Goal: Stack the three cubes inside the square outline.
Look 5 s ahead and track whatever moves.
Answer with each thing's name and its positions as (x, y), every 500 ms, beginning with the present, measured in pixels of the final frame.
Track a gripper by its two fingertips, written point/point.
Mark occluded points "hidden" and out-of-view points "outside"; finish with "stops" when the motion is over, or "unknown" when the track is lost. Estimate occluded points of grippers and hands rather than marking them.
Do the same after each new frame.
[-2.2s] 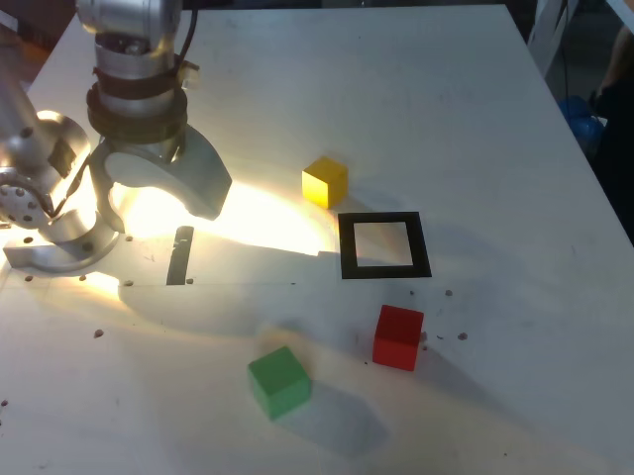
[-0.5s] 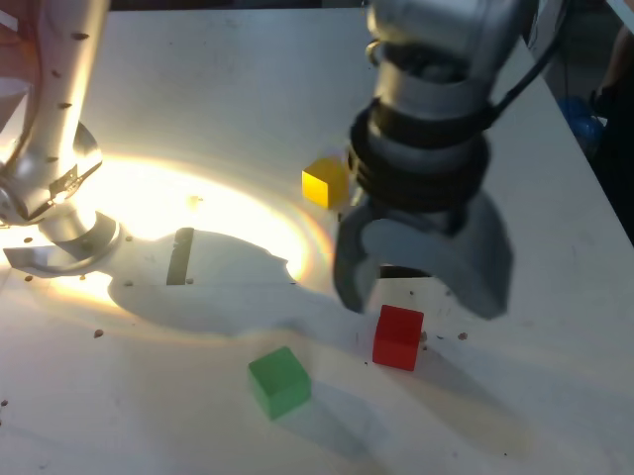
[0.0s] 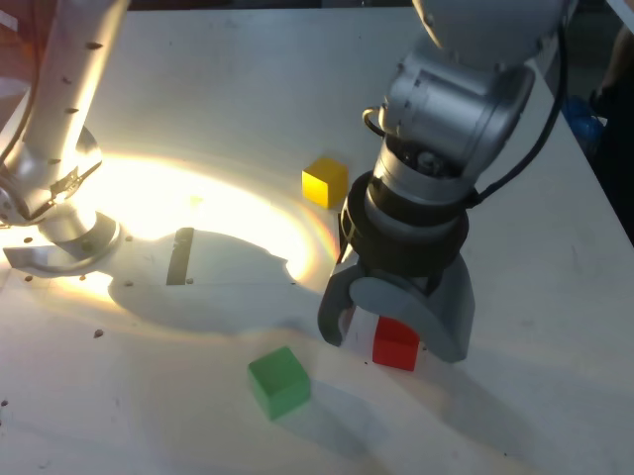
red cube: (398, 337) (398, 337) (397, 300) (396, 263) (392, 231) (379, 226) (376, 224) (386, 227) stops
gripper: (445, 369)/(348, 332) (420, 370)/(351, 343) (422, 377)/(372, 358) (407, 351)/(377, 340) (395, 228)/(367, 222) (376, 244)/(350, 240) (391, 243)/(364, 240) (410, 250)/(369, 244) (445, 250)/(368, 239) (378, 150)/(295, 129) (337, 180)/(269, 145)

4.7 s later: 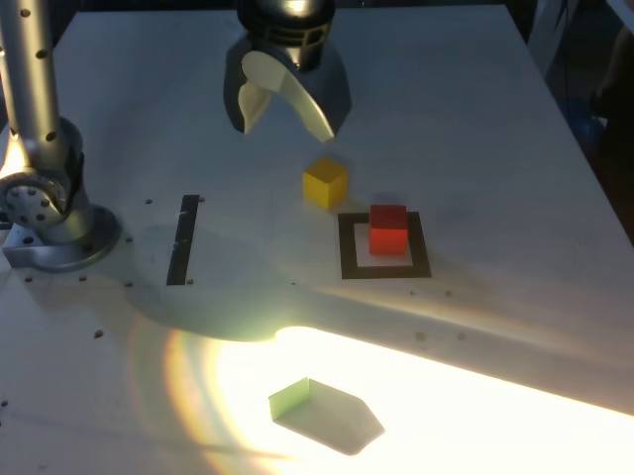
yellow cube: (325, 182) (325, 182) (324, 182) (318, 180) (323, 169) (371, 165) (390, 173) (389, 186) (387, 196) (386, 203) (385, 203)
gripper: (335, 159)/(259, 126) (347, 190)/(281, 156) (346, 206)/(300, 180) (325, 196)/(306, 185) (315, 180)/(306, 175) (352, 174)/(340, 170) (392, 192)/(379, 190) (385, 196)/(372, 193) (384, 209)/(370, 205) (402, 224)/(369, 216) (441, 229)/(362, 207)

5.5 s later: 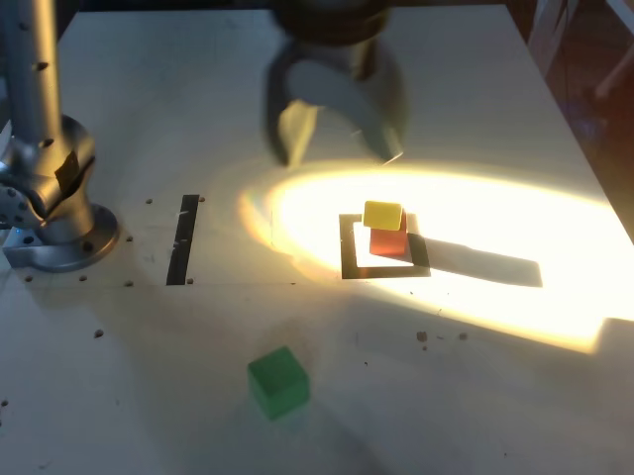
green cube: (279, 382) (279, 382) hidden hidden hidden hidden (270, 358) hidden hidden hidden hidden
gripper: (410, 176)/(308, 154) (303, 341)/(206, 279) (279, 448)/(220, 358) (285, 443)/(241, 374) (270, 398)/(259, 381) (266, 343)/(256, 330) (280, 383)/(216, 297) (281, 410)/(216, 325) (300, 428)/(249, 361) (272, 387)/(255, 365) (274, 367)/(259, 348)

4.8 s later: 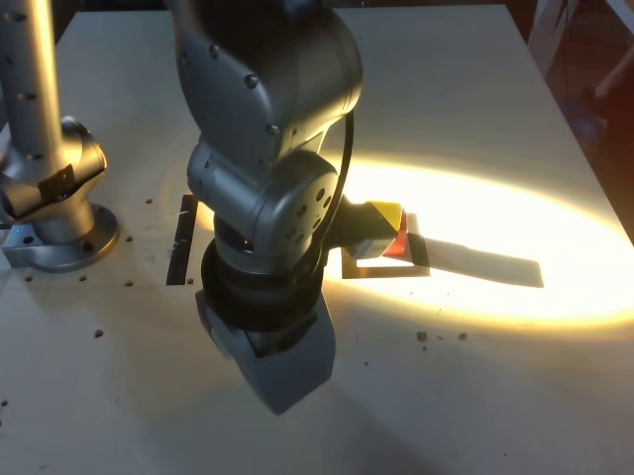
green cube: hidden (341, 183) (371, 137) (389, 134) (386, 163) (386, 167) (389, 172) stops
gripper: (272, 381)/(257, 362) (326, 284)/(307, 267) (414, 129)/(389, 124) (385, 156)/(361, 151) (393, 193)/(369, 188) (402, 194)/(369, 186) (441, 205)/(364, 186) (455, 168)/(358, 154) (346, 128)/(244, 117) (312, 186)/(219, 185) (220, 233)/(133, 218)

